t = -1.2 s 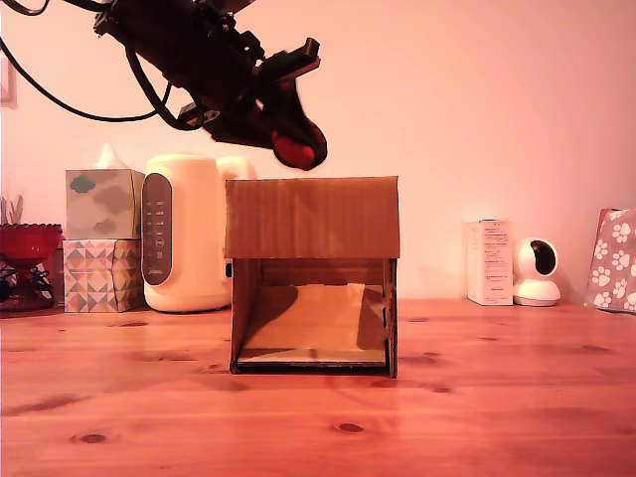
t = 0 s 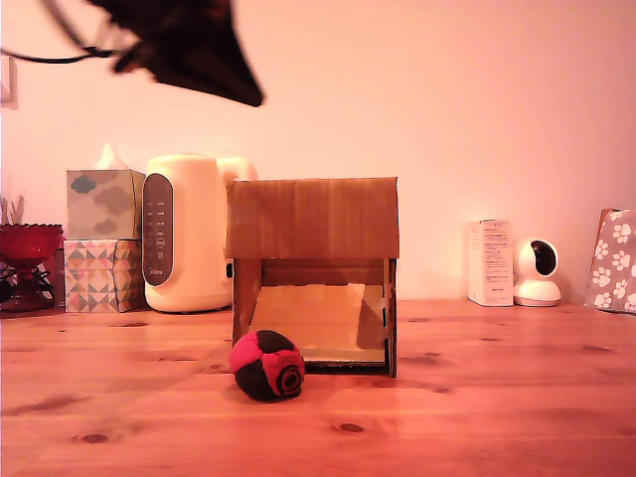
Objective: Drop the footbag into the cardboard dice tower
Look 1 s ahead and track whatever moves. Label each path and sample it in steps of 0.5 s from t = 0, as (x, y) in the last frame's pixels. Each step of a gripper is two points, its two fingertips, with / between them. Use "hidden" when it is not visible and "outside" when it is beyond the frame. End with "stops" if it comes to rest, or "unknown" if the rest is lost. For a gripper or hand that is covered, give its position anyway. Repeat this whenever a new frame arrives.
gripper: (267, 102)/(267, 102) (222, 151)/(223, 150) (155, 145)/(156, 145)

